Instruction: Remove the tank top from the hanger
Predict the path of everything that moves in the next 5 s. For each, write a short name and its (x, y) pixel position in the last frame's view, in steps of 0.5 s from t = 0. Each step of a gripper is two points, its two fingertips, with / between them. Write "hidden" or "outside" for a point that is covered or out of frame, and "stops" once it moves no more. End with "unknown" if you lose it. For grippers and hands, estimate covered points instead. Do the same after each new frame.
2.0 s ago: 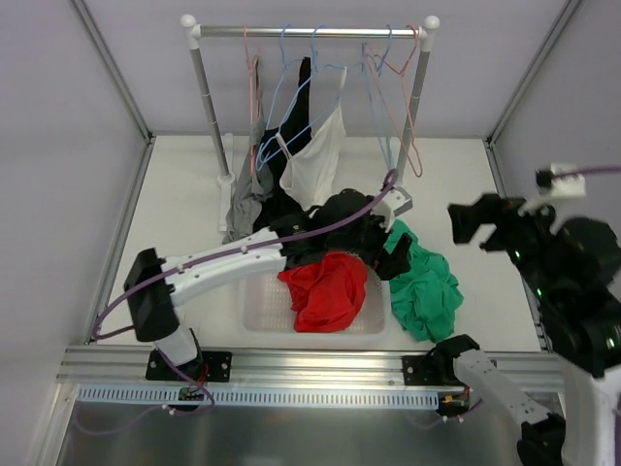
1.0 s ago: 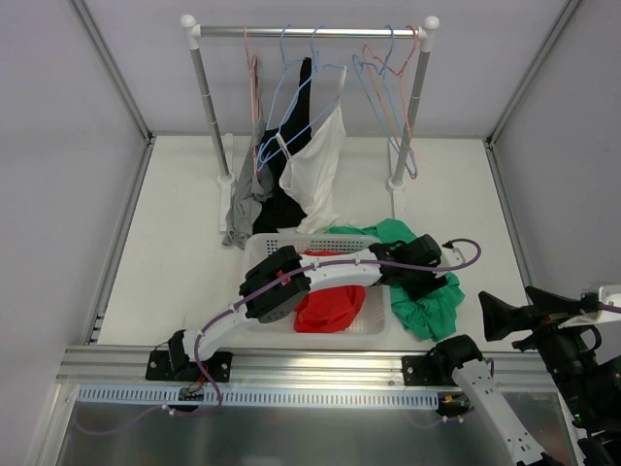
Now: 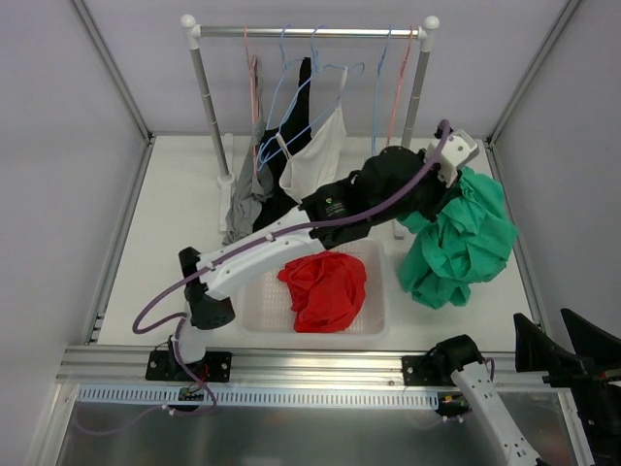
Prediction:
green tank top: (459, 238) (389, 204) (340, 177) (300, 211) (303, 246) (308, 271) (305, 272) (303, 273) (303, 274) (302, 276) (303, 286)
robot's left gripper: (458, 187)/(460, 188) (401, 141)/(404, 143) (316, 86)/(319, 88) (285, 126)/(287, 127) (298, 226)/(299, 227) (284, 286)/(286, 286) (276, 278)/(294, 279) (264, 253)/(291, 255) (280, 235)/(308, 238) (291, 246)/(292, 246) (281, 282)/(282, 282)
robot's right gripper: (523, 312)/(568, 309) (520, 302)/(565, 302) (510, 292)/(553, 293) (501, 288)/(543, 288) (482, 283)/(522, 281) (446, 275)/(481, 268) (432, 265)/(465, 256) (431, 264)/(464, 254) (429, 264)/(461, 255) (428, 265)/(461, 255) (424, 264)/(456, 254)

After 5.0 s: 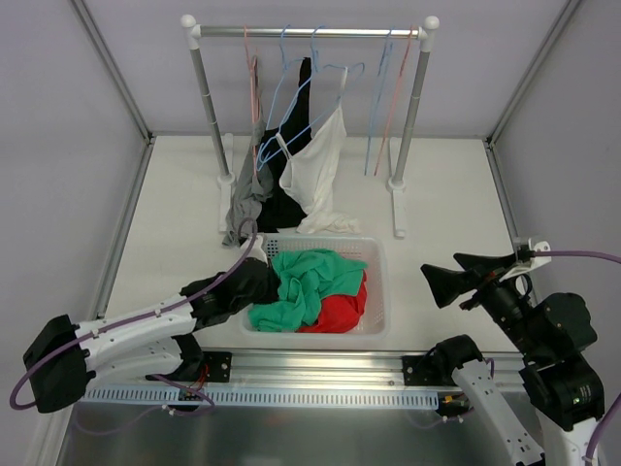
white tank top: (316, 171) (316, 171) (316, 171) (316, 171) (318, 173) (321, 176) (323, 170) (332, 169) (332, 158) (338, 139) (347, 175)
blue wire hanger: (310, 100) (310, 100) (310, 100) (310, 100) (316, 100) (323, 99) (320, 99) (338, 98) (336, 95) (345, 92) (369, 128)
robot's left gripper: (282, 285)/(283, 285) (277, 291)/(294, 290) (259, 250)/(291, 253) (206, 245)/(245, 247) (199, 261)/(237, 267) (200, 262)/(238, 269) (200, 263)/(237, 269) (201, 264)/(238, 271) (201, 264)/(238, 271) (202, 264)/(239, 272) (221, 229)/(255, 243)
robot's right gripper: (424, 264)/(456, 254) (415, 257)/(446, 247) (352, 208)/(380, 201) (300, 124)/(325, 124) (283, 112)/(306, 111) (294, 123)/(309, 122) (323, 121)/(325, 121) (336, 119)/(337, 119) (338, 119)/(338, 119) (349, 114)/(349, 114) (380, 161)/(380, 161)

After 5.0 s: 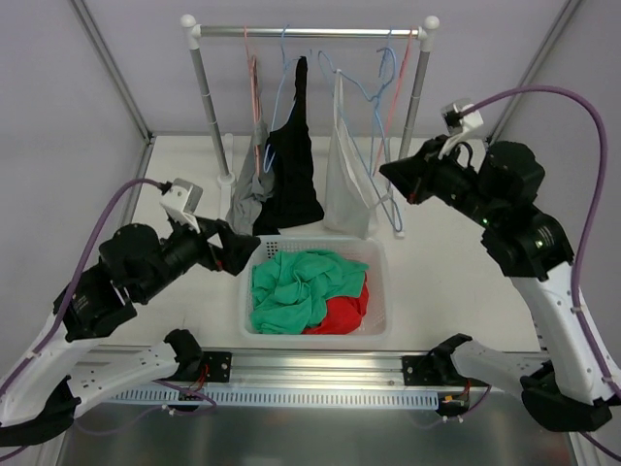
white tank top: (347, 178) (386, 211) (455, 277) (451, 286) (450, 287) (447, 283) (437, 277) (437, 283) (436, 291) (431, 298) (432, 302)
blue wire hanger: (371, 131) (447, 189) (526, 234) (514, 245) (509, 249) (494, 251) (469, 272) (521, 237) (537, 181) (527, 125) (529, 104)
robot's left gripper: (226, 222)/(260, 237) (349, 130)/(378, 162) (448, 158)/(467, 200) (469, 170)/(481, 195) (474, 180)/(477, 185) (463, 173)/(463, 174) (427, 148)/(428, 149) (442, 174)/(442, 174) (460, 248)/(461, 249) (443, 268)/(444, 269) (420, 264)/(445, 281)
robot's right gripper: (383, 166)/(383, 166) (462, 239)/(462, 239) (528, 294)/(528, 294) (520, 303)/(520, 303) (517, 305)/(517, 305) (507, 301)/(507, 301) (493, 319)/(493, 319) (536, 311)/(536, 311) (496, 217)/(496, 217) (499, 183)/(499, 183) (527, 176)/(527, 176)

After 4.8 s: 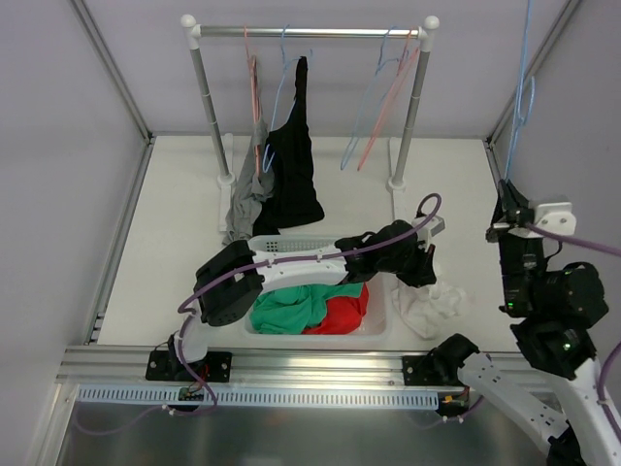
blue wire hanger: (520, 87) (499, 136) (434, 153) (443, 152) (423, 140) (416, 126) (416, 118) (409, 112) (391, 107) (381, 104) (378, 102)
robot's left gripper: (435, 280)/(436, 280) (387, 221)/(421, 241) (283, 213)/(319, 227) (250, 236)/(286, 250) (241, 241)/(277, 253) (231, 253)/(267, 265) (228, 268)/(262, 282) stops
robot's right gripper: (504, 179)/(504, 179) (518, 202)/(518, 202) (429, 187)/(429, 187) (447, 189)/(447, 189) (427, 169)/(427, 169) (418, 155)/(418, 155) (420, 145)/(420, 145) (412, 138)/(412, 138) (391, 126)/(391, 126) (388, 133)/(388, 133) (401, 115)/(401, 115)

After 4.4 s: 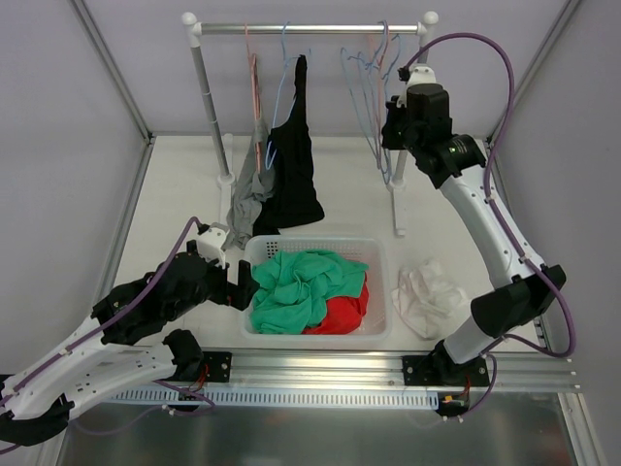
white tank top: (432, 299) (432, 299) (432, 299) (432, 299) (432, 299) (432, 299) (432, 299) (432, 299) (434, 300) (438, 289) (439, 237)
blue wire hanger: (381, 105) (378, 103) (375, 101) (372, 97) (372, 99) (363, 97) (366, 98) stops
blue wire hanger: (369, 98) (378, 98) (388, 97) (396, 97) (391, 97) stops
pink wire hanger: (378, 95) (383, 96) (389, 96) (393, 97) (382, 97) stops
robot's left gripper: (225, 269)/(258, 283) (225, 269)/(258, 283) (225, 269)/(258, 283) (225, 269)/(258, 283) (226, 269)/(259, 284) (232, 258)/(266, 273) (307, 236)/(338, 258) (420, 253)/(440, 285) (413, 283)/(428, 313) (422, 297)/(423, 299) (448, 219)/(450, 221)
robot's right gripper: (386, 130)/(386, 130) (402, 123)/(402, 123) (395, 125)/(395, 125) (393, 135)/(418, 135) (411, 167)/(446, 164) (427, 249)/(465, 247) (454, 272)/(495, 276) (520, 304)/(565, 309) (506, 315)/(550, 313) (503, 318)/(547, 315) (524, 326)/(569, 326)

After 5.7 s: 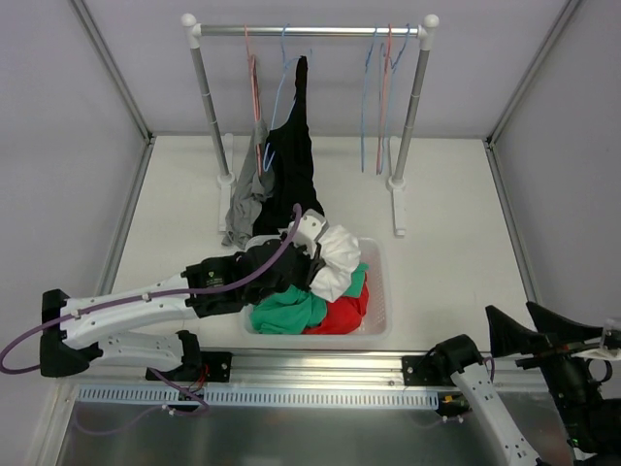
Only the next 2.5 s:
white tank top: (333, 262) (339, 292) (346, 294) (339, 294) stops
robot's left gripper: (323, 258)/(325, 260) (326, 297)/(328, 298) (320, 293)/(342, 306) (269, 244)/(304, 249) (162, 263)/(199, 249) (159, 269)/(197, 256)
robot's right gripper: (492, 305)/(531, 302) (445, 289)/(477, 281) (442, 291)/(474, 282) (432, 270)/(469, 269) (456, 270)/(500, 272) (454, 266)/(498, 268)

